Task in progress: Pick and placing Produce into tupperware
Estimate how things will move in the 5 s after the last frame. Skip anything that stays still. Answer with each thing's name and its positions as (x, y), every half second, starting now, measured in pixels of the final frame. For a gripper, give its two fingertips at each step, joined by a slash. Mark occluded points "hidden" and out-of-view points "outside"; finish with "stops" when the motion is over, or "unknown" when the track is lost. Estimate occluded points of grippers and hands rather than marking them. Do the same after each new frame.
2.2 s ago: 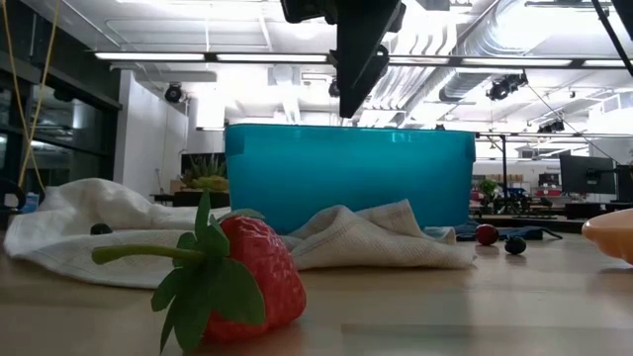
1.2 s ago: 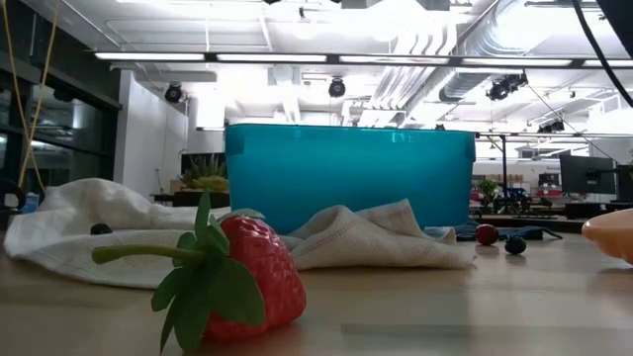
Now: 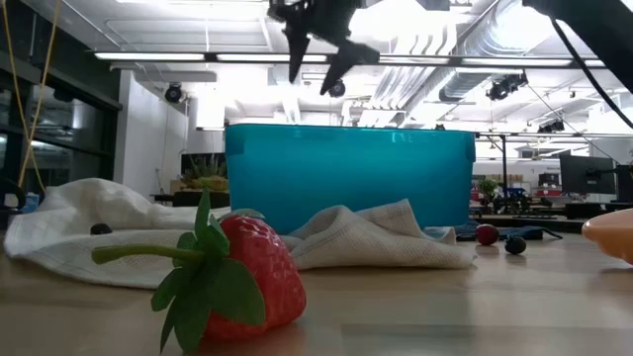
robot's right gripper: (292, 84)/(320, 95) (315, 160)/(342, 162) (315, 172)/(342, 174) (317, 195)/(343, 196) (317, 213)/(344, 212) (319, 216)/(346, 215) (320, 218)/(347, 217) (319, 217)/(346, 218) (320, 224)/(347, 223) stops

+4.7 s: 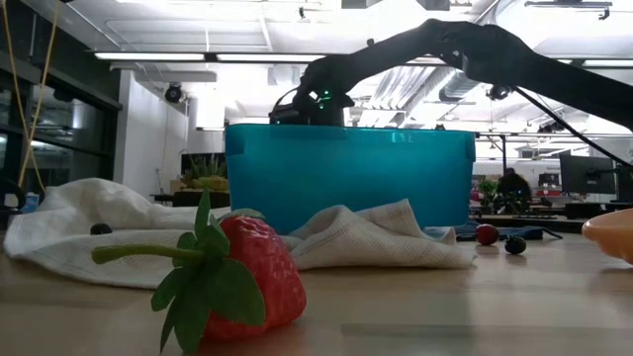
green toy vegetable: hidden hidden hidden hidden (339, 48) (340, 18) (341, 2) (337, 4) (335, 40) (338, 113) (335, 133)
robot's right gripper: (323, 224)/(344, 223) (323, 223)/(344, 223) (322, 202)/(343, 202) (323, 141)/(342, 145) (324, 64)/(343, 77) (327, 15)/(345, 36) outside/(338, 10) outside/(335, 5) (332, 35)/(334, 61) (331, 122)/(334, 137) (327, 139)/(332, 153)

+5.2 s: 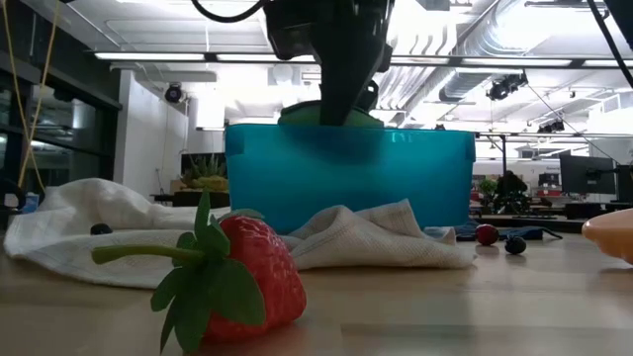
robot's right gripper: (328, 137)/(332, 153) (328, 133)/(333, 154) (340, 95)/(343, 120) (331, 13)/(334, 44) outside/(388, 22) (481, 31)/(494, 51) (559, 47)/(586, 66) (561, 37)/(598, 58) (604, 57)/outside (604, 112)/outside (602, 163)/outside

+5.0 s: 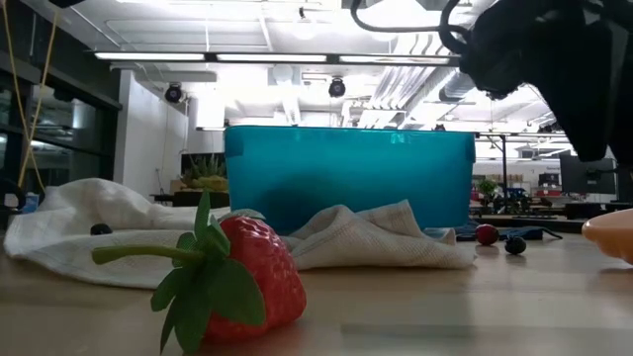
orange toy vegetable: (625, 236) (625, 236) (625, 236) (625, 236) (625, 236) (624, 236) (623, 235) (623, 234) (623, 203) (613, 117) (572, 33)
robot's right gripper: (599, 165)/outside (628, 182)/outside (623, 192)/outside (628, 228)/outside (631, 264)/outside outside outside outside outside (613, 117)/outside (543, 20)/(574, 63)

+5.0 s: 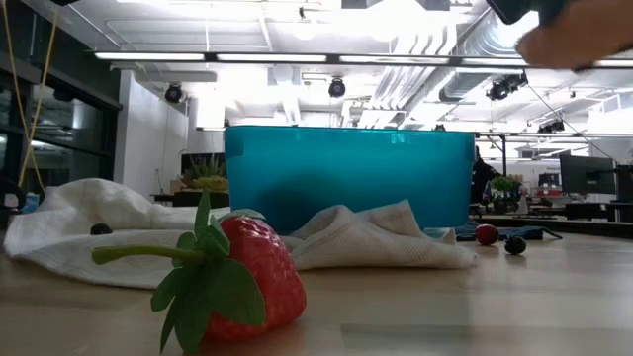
orange toy vegetable: (581, 36) (457, 2) (388, 1) (375, 51) (374, 93) (385, 111) (399, 123) hidden hidden hidden hidden
robot's right gripper: (552, 27)/(583, 68) outside/(449, 30) outside/(382, 25) (349, 38)/(369, 77) (346, 81)/(369, 116) (359, 115)/(383, 146) (371, 113)/(395, 147) (373, 109)/(399, 148) (335, 76)/(360, 123) (292, 11)/(307, 60) outside/(364, 22)

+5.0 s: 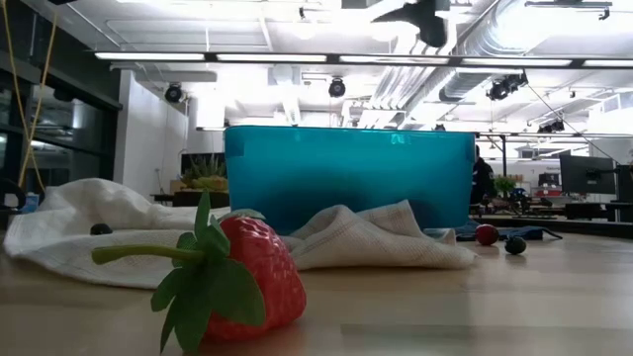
robot's right gripper: outside/(364, 22) (464, 71)/(479, 91) (463, 109)/(463, 121) (451, 108)/(445, 116) (454, 133)/(445, 139) (479, 186)/(464, 190) (490, 206)/(469, 207) (494, 239)/(470, 235) (489, 239)/(473, 236) (495, 241)/(479, 239) (493, 250)/(481, 248)

